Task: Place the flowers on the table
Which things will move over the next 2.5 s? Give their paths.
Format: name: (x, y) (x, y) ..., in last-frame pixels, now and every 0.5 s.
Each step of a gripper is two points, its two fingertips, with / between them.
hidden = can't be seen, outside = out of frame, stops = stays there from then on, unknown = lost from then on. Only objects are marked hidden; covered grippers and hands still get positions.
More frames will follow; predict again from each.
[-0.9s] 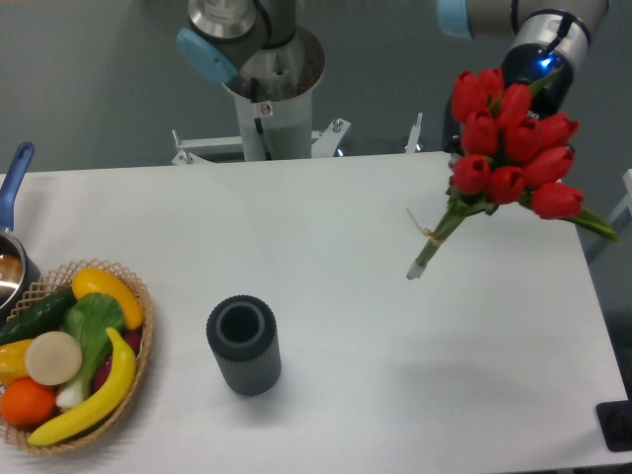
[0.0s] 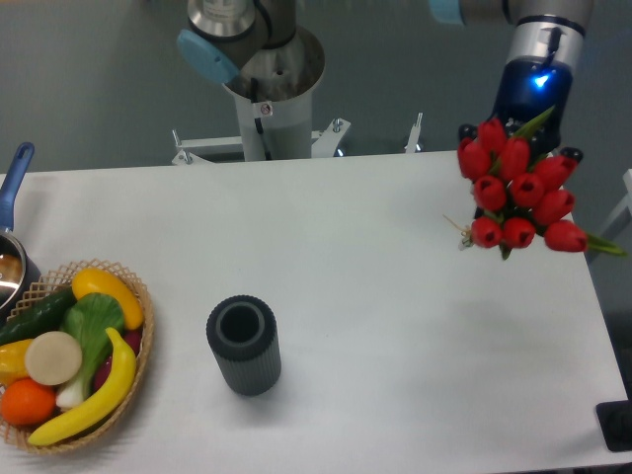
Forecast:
bouquet of red tulips: (519, 194) (455, 247) (420, 288) (404, 312) (394, 328) (392, 331)
gripper: (518, 225)/(481, 216) (470, 253)/(436, 247) (444, 274)/(417, 267) (426, 303)/(403, 294) (410, 320)/(388, 309) (455, 324)/(402, 305)

